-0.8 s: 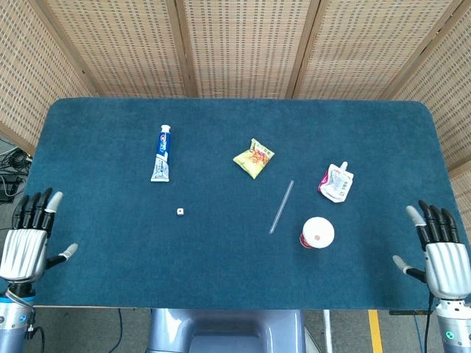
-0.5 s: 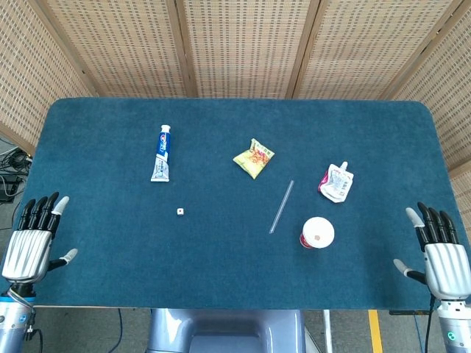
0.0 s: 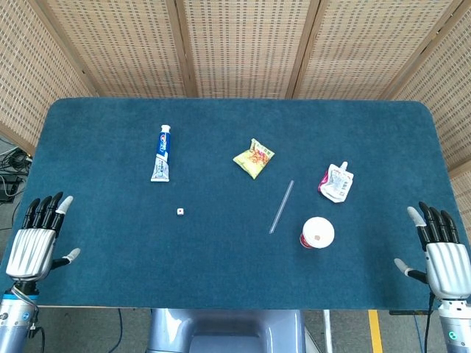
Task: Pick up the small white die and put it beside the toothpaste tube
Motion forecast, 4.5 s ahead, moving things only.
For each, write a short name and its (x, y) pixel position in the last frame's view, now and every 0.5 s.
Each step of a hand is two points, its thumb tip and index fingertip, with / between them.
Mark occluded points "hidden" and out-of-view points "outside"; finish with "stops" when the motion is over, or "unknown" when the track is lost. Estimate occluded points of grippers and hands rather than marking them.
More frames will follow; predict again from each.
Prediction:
small white die: (180, 212) (180, 212) (180, 212) (180, 212) (180, 212) (180, 212) (182, 211) (181, 198) (179, 190) hidden
left robot hand: (79, 250)/(71, 197) (99, 233)/(94, 183) (141, 220)/(142, 187) (172, 215)/(177, 195) (177, 216)/(180, 204) (180, 216)/(182, 208) (182, 215)/(183, 207) (180, 203)/(182, 194) (174, 193)/(178, 172) (168, 199)/(171, 154)
right robot hand: (396, 260)/(409, 208) (395, 260)/(410, 207) (399, 259)/(416, 206) (402, 258)/(420, 205) (402, 257)/(423, 204) (403, 256)/(424, 203) (403, 255)/(425, 203) (401, 256)/(423, 204) stops

